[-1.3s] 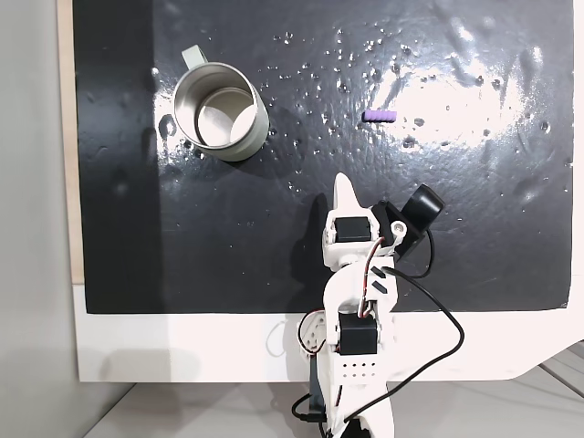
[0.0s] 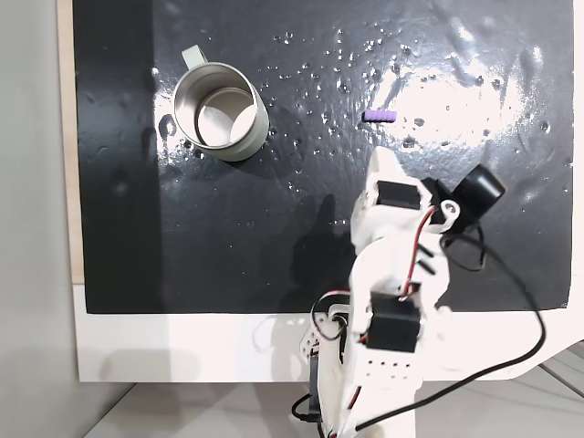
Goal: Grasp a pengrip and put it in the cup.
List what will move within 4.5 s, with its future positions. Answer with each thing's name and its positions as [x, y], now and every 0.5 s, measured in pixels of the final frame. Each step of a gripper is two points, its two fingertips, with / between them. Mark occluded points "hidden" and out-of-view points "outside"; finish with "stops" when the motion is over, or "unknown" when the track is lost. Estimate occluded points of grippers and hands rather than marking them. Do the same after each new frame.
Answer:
purple pen grip: [380, 116] [380, 116] [380, 116] [380, 116] [381, 116] [381, 116] [379, 113] [356, 104] [318, 99] hidden
gripper: [385, 145]/[385, 145] [402, 132]/[414, 101] [397, 119]/[406, 88] [392, 126]/[398, 99] [388, 130]/[393, 107] [388, 126]/[389, 122] [393, 109]/[394, 108] [375, 105]/[375, 104] [311, 78]/[311, 76] [219, 88]/[218, 87]

